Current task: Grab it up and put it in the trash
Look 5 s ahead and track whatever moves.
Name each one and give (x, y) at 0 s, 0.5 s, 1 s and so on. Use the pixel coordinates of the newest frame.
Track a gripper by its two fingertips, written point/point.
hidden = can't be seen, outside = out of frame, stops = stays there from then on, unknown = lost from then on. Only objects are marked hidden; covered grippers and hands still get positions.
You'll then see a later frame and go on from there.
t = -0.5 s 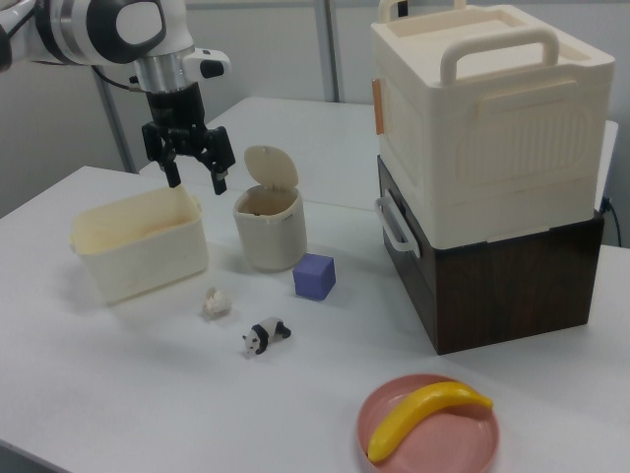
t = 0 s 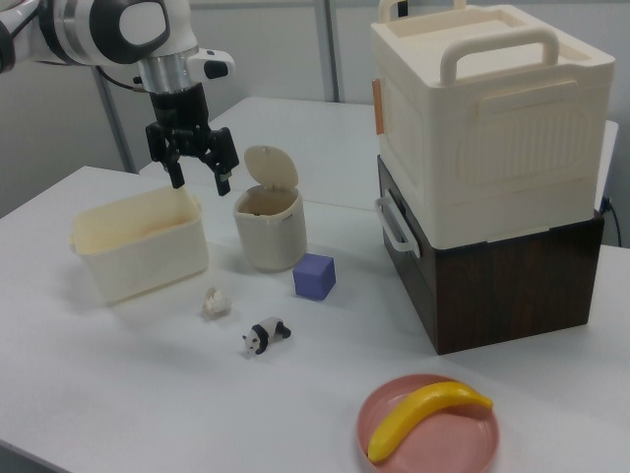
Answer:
crumpled white paper ball: (217, 304) (217, 304) (217, 304) (217, 304) (215, 304) (212, 304) (219, 277) (239, 207) hidden hidden hidden
gripper: (225, 194)/(183, 188) (226, 208)/(187, 203) (229, 246)/(189, 242) (238, 285)/(203, 282) (237, 303)/(206, 302) (229, 305)/(210, 304) (227, 277)/(223, 276) (244, 175)/(241, 175) (267, 188)/(255, 183) (267, 186)/(237, 175) (219, 194)/(182, 186)

